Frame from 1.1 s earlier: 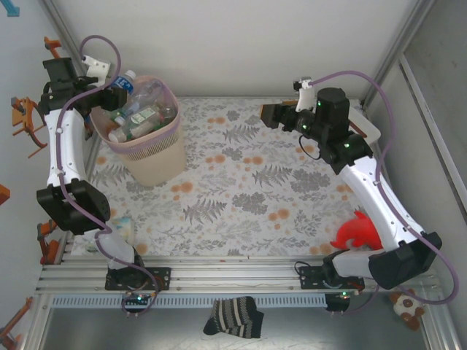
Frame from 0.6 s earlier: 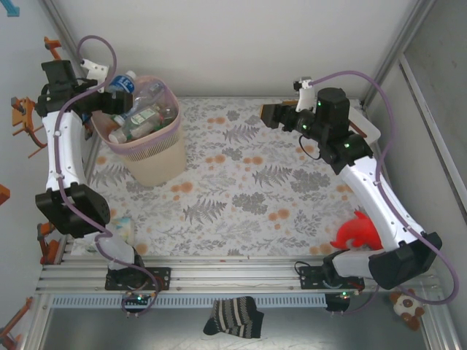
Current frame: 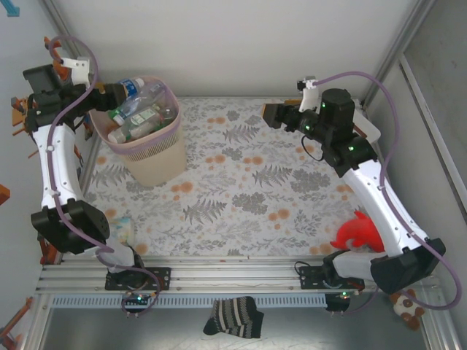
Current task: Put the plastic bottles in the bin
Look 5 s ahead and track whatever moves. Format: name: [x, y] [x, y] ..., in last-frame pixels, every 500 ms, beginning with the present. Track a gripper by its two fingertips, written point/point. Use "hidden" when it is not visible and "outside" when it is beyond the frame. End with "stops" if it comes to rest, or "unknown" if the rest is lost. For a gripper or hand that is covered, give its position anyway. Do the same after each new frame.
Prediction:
clear bottle with blue label: [120, 91] [119, 91] [118, 91] [118, 91] [127, 85] [149, 73] stops
beige bin with pink rim: [143, 132] [143, 132] [143, 132] [143, 132] [150, 125] [169, 112] stops
bottle with green and white label: [137, 123] [137, 123] [137, 123] [137, 123] [146, 116] [166, 102] stops
clear bottle with white cap: [141, 101] [141, 101] [141, 101] [141, 101] [149, 95] [169, 82] stops
green bottle: [115, 111] [115, 111] [115, 111] [115, 111] [123, 104] [144, 90] stops
robot's left gripper: [106, 86]/[125, 90] [97, 90]/[120, 92] [80, 136]/[102, 130] [86, 156]/[100, 149] [104, 142]/[115, 137] [123, 130]/[136, 125] [102, 164]/[126, 155] [116, 154]/[139, 149] [108, 151]/[134, 146] [123, 164]/[147, 161] [137, 163]/[159, 163]
robot's right gripper: [264, 106]/[284, 104] [266, 106]/[285, 104] [267, 108]/[287, 105] [267, 109]/[287, 106] [271, 108]/[292, 106] [288, 120]/[310, 120] [305, 143]/[330, 146] [304, 145]/[328, 146] [309, 145]/[332, 146] [313, 146]/[338, 148] [313, 163]/[337, 165]

